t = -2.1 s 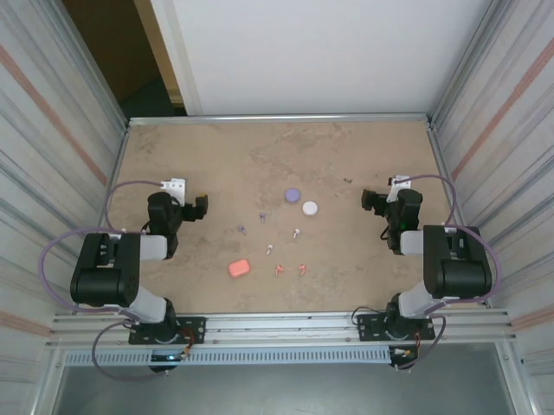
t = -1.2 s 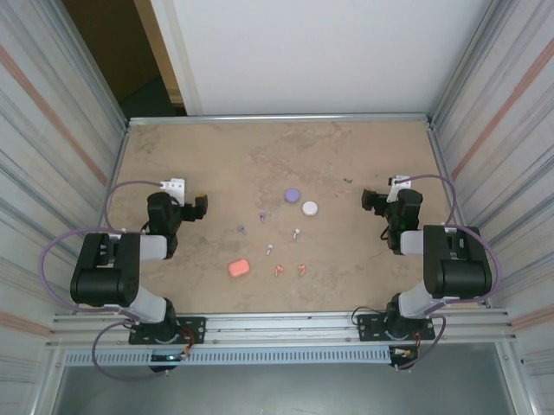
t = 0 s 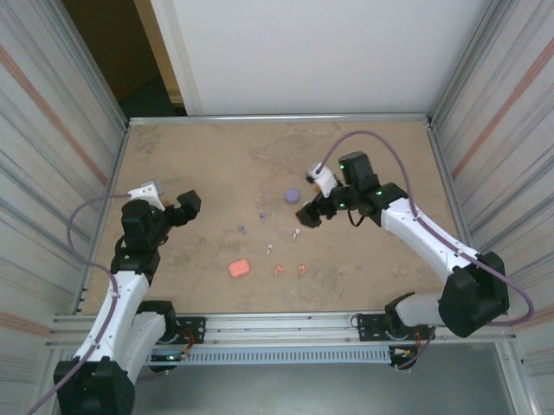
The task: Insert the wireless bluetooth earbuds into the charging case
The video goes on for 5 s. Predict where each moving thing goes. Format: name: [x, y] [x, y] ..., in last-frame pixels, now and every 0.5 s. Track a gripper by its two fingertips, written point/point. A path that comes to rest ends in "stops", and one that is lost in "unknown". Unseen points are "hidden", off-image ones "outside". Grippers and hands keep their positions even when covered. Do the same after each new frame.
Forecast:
pink charging case: [239, 268] [239, 268] [239, 268] [239, 268] [239, 268] [240, 258] [252, 236] [268, 216] [272, 207] [273, 206] [275, 204]
robot's left gripper: [170, 201]/[195, 193] [171, 218]/[195, 208] [169, 223]/[193, 212] [168, 223]/[192, 212] [168, 223]/[192, 212] [168, 225]/[192, 214] [180, 214]/[203, 208] [215, 214]/[233, 215] [246, 211]/[259, 214] [266, 207]/[275, 209] [274, 210]/[279, 211]
robot's right gripper: [297, 212]/[314, 190] [267, 261]/[265, 230] [247, 275]/[241, 246] [243, 278]/[237, 252] [244, 277]/[239, 257] [245, 266]/[243, 255] [255, 237]/[255, 224] [272, 222]/[274, 209] [276, 215]/[279, 202] [277, 212]/[281, 199] [278, 212]/[283, 198]

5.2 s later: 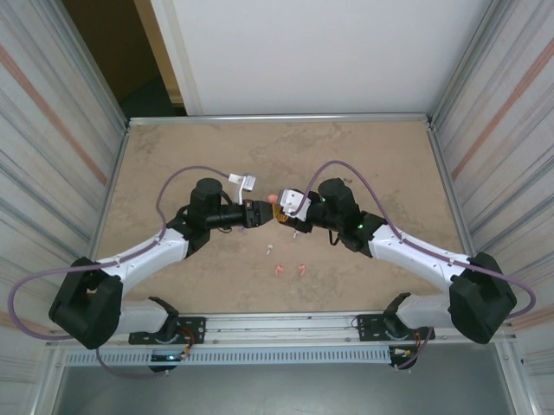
pink charging case: [275, 203] [276, 200] [278, 197] [279, 195] [280, 195] [280, 195] [280, 195] [274, 197] [261, 201] [247, 206] [246, 209]
robot's left gripper: [275, 210]/[279, 211] [276, 208]/[279, 209] [273, 199]/[275, 201] [278, 198]/[279, 203] [279, 199]/[281, 205] [279, 199]/[281, 205] [279, 199]/[281, 205] [278, 199]/[280, 205] [258, 206]/[261, 212] [245, 213]/[248, 219] [246, 215]/[249, 221]
robot's right gripper: [279, 212]/[283, 198] [278, 214]/[285, 195] [292, 216]/[307, 192] [295, 205]/[306, 182] [292, 194]/[301, 174] [288, 193]/[297, 173] [286, 184]/[295, 164] [290, 180]/[300, 160] [303, 193]/[319, 180] [297, 231]/[310, 224] [281, 258]/[295, 252]

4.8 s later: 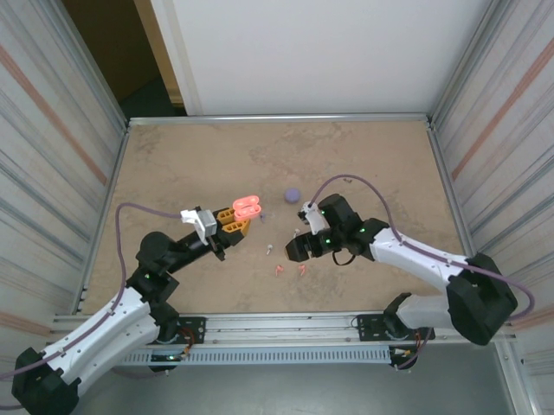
pink charging case: [247, 208] [246, 209] [245, 210] [245, 210] [245, 210] [245, 211] [248, 212] [254, 213] [260, 215] [265, 215] [267, 212]
pink earbud: [279, 270] [279, 270] [279, 270] [279, 270] [278, 270] [277, 270] hidden hidden hidden [278, 205] [271, 204]
robot's left gripper: [246, 214]/[249, 220] [245, 216]/[248, 221] [244, 216]/[247, 222] [244, 216]/[247, 222] [244, 216]/[247, 222] [244, 217]/[247, 223] [245, 217]/[249, 222] [252, 219]/[255, 224] [259, 222]/[262, 226] [263, 222]/[266, 226] [265, 219]/[267, 223]
robot's right gripper: [286, 252]/[300, 246] [272, 259]/[285, 253] [270, 265]/[281, 259] [273, 268]/[281, 264] [275, 269]/[280, 267] [277, 268]/[280, 266] [278, 252]/[281, 250] [286, 232]/[289, 230] [289, 217]/[292, 214] [281, 204]/[284, 200] [274, 202]/[277, 198]

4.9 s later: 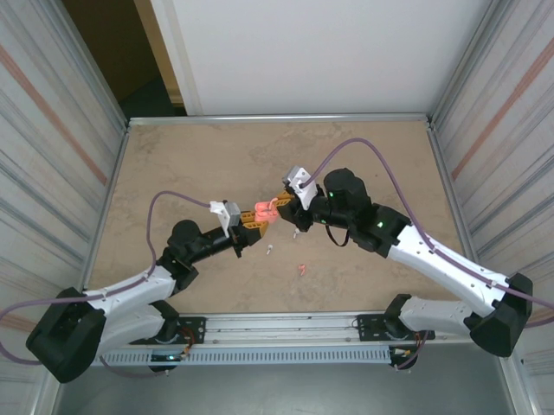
pink charging case: [267, 212] [267, 212] [267, 212] [267, 212] [267, 212] [267, 212] [267, 212] [266, 211] [258, 209] [251, 207] [251, 207]
pink earbud: [273, 203] [267, 205] [263, 208] [262, 209] [262, 209] [262, 210] [261, 212] [260, 213] [253, 212] [245, 211] [246, 211]
robot's left gripper: [265, 219]/[267, 223] [265, 218]/[268, 223] [266, 219]/[268, 223] [266, 218]/[268, 223] [266, 219]/[269, 223] [266, 219]/[269, 223] [266, 219]/[269, 224] [266, 219]/[268, 223] [257, 216]/[259, 221] [250, 215]/[253, 220] [250, 215]/[253, 220]
robot's right gripper: [275, 202]/[278, 198] [268, 204]/[271, 200] [265, 209]/[267, 204] [265, 208]/[267, 204] [264, 209]/[267, 205] [263, 212]/[266, 207] [261, 214]/[267, 204] [263, 212]/[276, 192] [290, 208]/[314, 187] [305, 217]/[332, 209] [304, 237]/[327, 237]

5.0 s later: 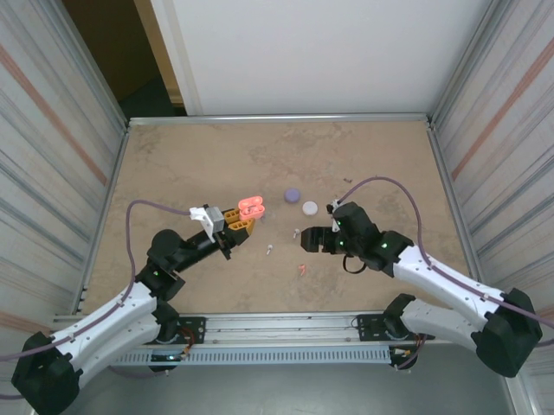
pink charging case: [251, 207] [251, 209] [251, 210] [251, 211] [250, 211] [250, 211] [250, 211] [252, 211] [258, 212] [263, 210] [267, 207]
pink earbud: [246, 211] [246, 212] [246, 214] [246, 214] [245, 214] [245, 214] [245, 214] [247, 214] [253, 213] [258, 211] [261, 209]
pink earbud: [302, 269] [302, 269] [302, 269] [302, 269] [302, 269] hidden hidden hidden hidden hidden [299, 191]
robot's left gripper: [250, 215]/[253, 220] [250, 216]/[253, 221] [250, 216]/[253, 221] [250, 218]/[253, 222] [250, 218]/[253, 222] [249, 218]/[252, 223] [249, 218]/[252, 223] [251, 218]/[254, 223] [256, 219]/[259, 223] [262, 216]/[265, 221] [266, 214]/[268, 218]
robot's right gripper: [304, 237]/[328, 237] [304, 252]/[321, 254] [299, 263]/[312, 263] [297, 264]/[308, 264] [299, 266]/[307, 266] [300, 266]/[306, 265] [302, 264]/[307, 263] [303, 254]/[308, 253] [308, 230]/[313, 229] [314, 204]/[318, 202] [305, 194]/[309, 191]

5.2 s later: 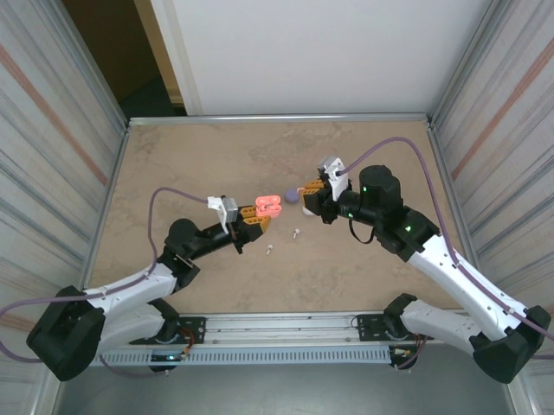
pink earbud: [299, 191] [289, 194] [281, 200] [278, 203] stops
robot's right gripper: [301, 191]/[305, 188] [290, 193]/[293, 189] [282, 199]/[284, 195] [281, 202]/[283, 197] [280, 204]/[282, 199] [280, 205]/[282, 200] [279, 208]/[282, 200] [277, 212]/[285, 191] [284, 206]/[302, 176] [304, 190]/[320, 172] [310, 185]/[320, 174]

